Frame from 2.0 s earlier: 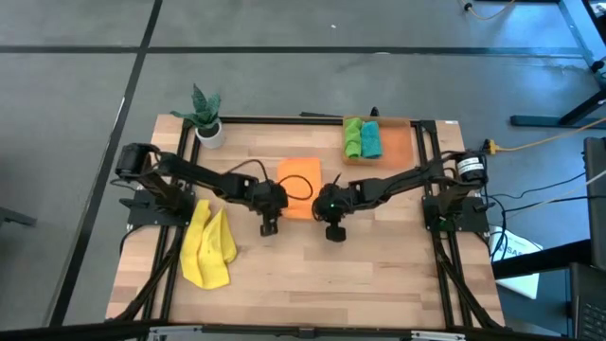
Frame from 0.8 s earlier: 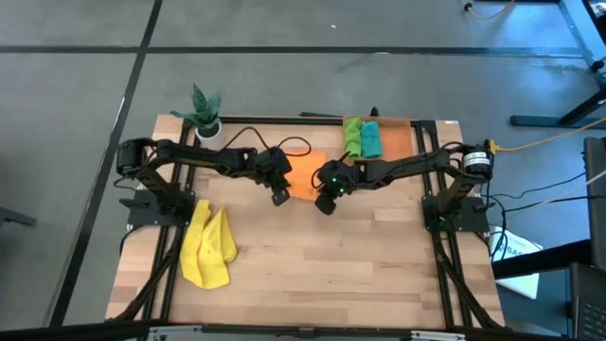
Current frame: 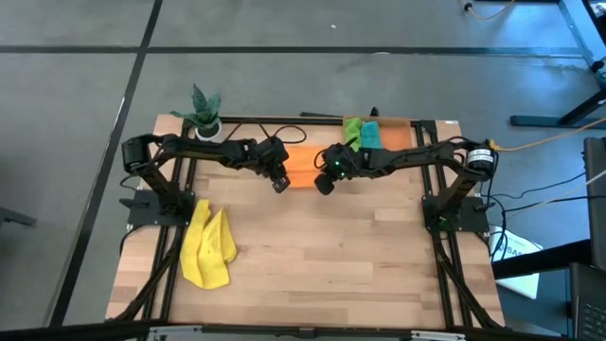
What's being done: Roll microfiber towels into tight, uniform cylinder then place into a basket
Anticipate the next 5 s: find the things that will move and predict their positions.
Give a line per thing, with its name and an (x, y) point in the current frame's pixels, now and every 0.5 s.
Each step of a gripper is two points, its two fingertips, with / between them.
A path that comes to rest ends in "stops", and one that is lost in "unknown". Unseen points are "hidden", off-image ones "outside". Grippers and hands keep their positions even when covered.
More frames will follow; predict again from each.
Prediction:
orange towel: (303, 166) (303, 168) (303, 168) (302, 168) (303, 168) (303, 168) (303, 169) (303, 169) (302, 171) (301, 176) (299, 181)
robot's left gripper: (284, 174)/(284, 174) (284, 173)/(285, 174) (282, 169)/(285, 173) (283, 154)/(286, 159) (281, 186)/(280, 192) (285, 183)/(284, 189) (285, 185)/(285, 190) (285, 186)/(285, 191) (284, 190)/(284, 190) (279, 202)/(279, 202) (284, 196)/(284, 196)
robot's right gripper: (323, 170)/(324, 170) (323, 175)/(323, 174) (322, 174)/(325, 169) (316, 167)/(321, 159) (313, 197)/(313, 187) (313, 192)/(313, 183) (313, 197)/(313, 187) (312, 199)/(312, 190) (313, 193)/(313, 191) (311, 204)/(311, 203) (311, 201)/(311, 201)

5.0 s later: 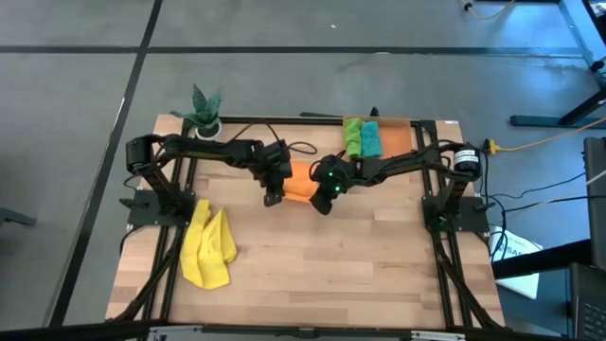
orange towel: (299, 181) (298, 175) (299, 169) (296, 184) (296, 182) (295, 198) stops
robot's left gripper: (284, 196)/(284, 196) (280, 182)/(280, 182) (280, 182)/(280, 182) (277, 200)/(277, 200) (278, 204)/(278, 204) (274, 221)/(274, 221) (278, 216)/(278, 216) (280, 203)/(280, 203) (279, 201)/(280, 202) (278, 194)/(280, 199) (275, 184)/(278, 189)
robot's right gripper: (311, 201)/(311, 201) (308, 186)/(308, 186) (309, 176)/(310, 176) (307, 194)/(307, 194) (306, 192)/(306, 191) (306, 212)/(306, 212) (306, 206)/(306, 206) (309, 200)/(309, 200) (308, 201)/(309, 199) (308, 197)/(312, 190) (308, 191)/(312, 185)

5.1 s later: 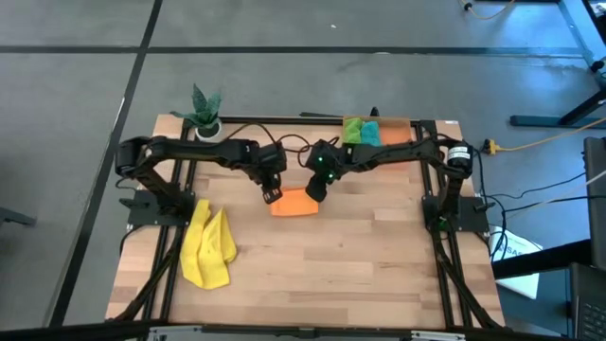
orange towel: (294, 202) (294, 202) (293, 202) (292, 201) (292, 201) (300, 188) (310, 172) (320, 156) (362, 142) (395, 132) (393, 139)
robot's left gripper: (275, 184)/(277, 189) (277, 199)/(277, 204) (276, 198)/(277, 203) (274, 195)/(275, 201) (268, 180)/(270, 185) (263, 167)/(264, 172) (262, 166)/(264, 172) (262, 166)/(264, 172) (263, 166)/(265, 172) (267, 163)/(269, 169) (268, 162)/(270, 168)
robot's right gripper: (307, 189)/(311, 182) (308, 208)/(306, 198) (303, 209)/(302, 200) (301, 209)/(299, 199) (303, 209)/(303, 199) (305, 207)/(305, 206) (311, 194)/(311, 193) (328, 165)/(328, 164) (379, 133)/(380, 133) (393, 141)/(394, 141) (388, 142)/(389, 142)

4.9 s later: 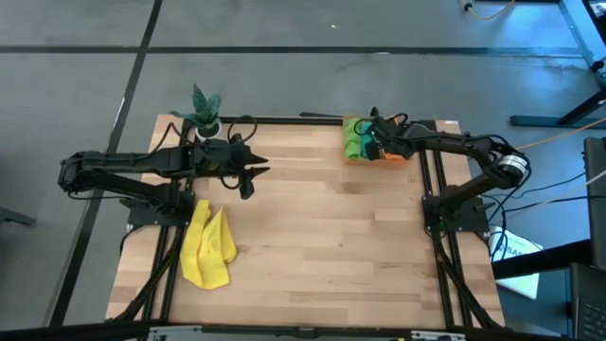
yellow towel: (206, 248) (206, 248) (206, 248) (206, 248) (206, 248) (206, 248) (206, 248) (206, 248) (206, 248) (206, 248) (216, 238)
robot's left gripper: (268, 162)/(270, 168) (269, 164)/(270, 170) (269, 164)/(270, 170) (268, 164)/(270, 170) (248, 187)/(251, 191) (228, 219)/(232, 221) (218, 236)/(222, 239) (198, 250)/(203, 253) (195, 249)/(200, 252) (195, 249)/(196, 251) (210, 244)/(210, 244)
robot's right gripper: (390, 142)/(391, 142) (389, 145)/(390, 145) (381, 149)/(390, 146) (377, 131)/(390, 127) (354, 137)/(365, 129) (333, 172)/(339, 160) (319, 187)/(323, 174) (306, 190)/(308, 176) stops

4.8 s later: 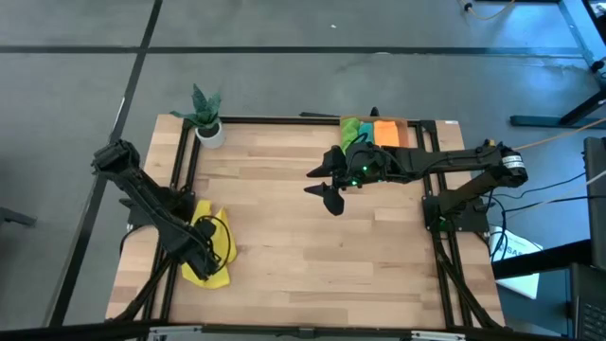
yellow towel: (206, 248) (230, 223) (250, 206) (263, 200) (273, 202) (277, 201) (278, 200) (277, 203) (282, 194) (287, 182) (293, 180)
robot's left gripper: (197, 250)/(197, 250) (222, 209)/(222, 209) (240, 186)/(240, 186) (260, 182)/(260, 182) (270, 182)/(270, 182) (272, 181)/(272, 181) (272, 185)/(272, 185) (269, 188)/(269, 188) (270, 178)/(270, 178) (274, 159)/(274, 159) (275, 165)/(275, 165)
robot's right gripper: (305, 191)/(307, 177) (301, 203)/(302, 188) (273, 206)/(274, 190) (264, 195)/(269, 180) (268, 188)/(276, 173) (275, 182)/(285, 170) (280, 181)/(290, 169) (283, 194)/(290, 184) (291, 183)/(292, 183) (301, 165)/(302, 165) (305, 160)/(305, 159)

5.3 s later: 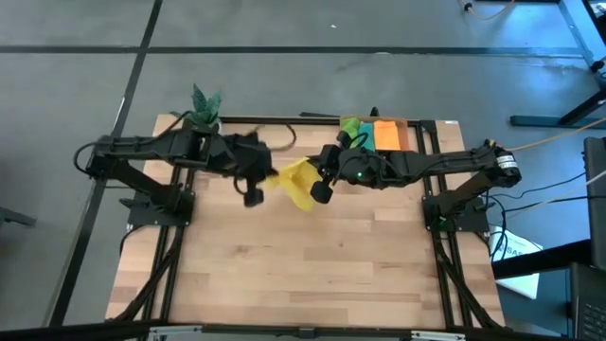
yellow towel: (296, 182) (299, 182) (302, 185) (304, 186) (306, 155) (309, 154) (304, 152) (303, 153) (312, 145) stops
robot's left gripper: (278, 174)/(278, 174) (277, 179)/(277, 179) (273, 182)/(273, 182) (274, 175)/(274, 175) (273, 180)/(273, 180) (274, 180)/(274, 180) (276, 180)/(278, 186) (286, 186)/(288, 192) (268, 185)/(271, 188) (281, 190)/(283, 191) (280, 176)/(283, 177)
robot's right gripper: (306, 160)/(306, 160) (306, 160)/(306, 160) (306, 161)/(306, 161) (307, 177)/(308, 177) (314, 134)/(314, 134) (308, 140)/(308, 140) (308, 132)/(308, 132) (309, 125)/(309, 125) (317, 121)/(317, 120) stops

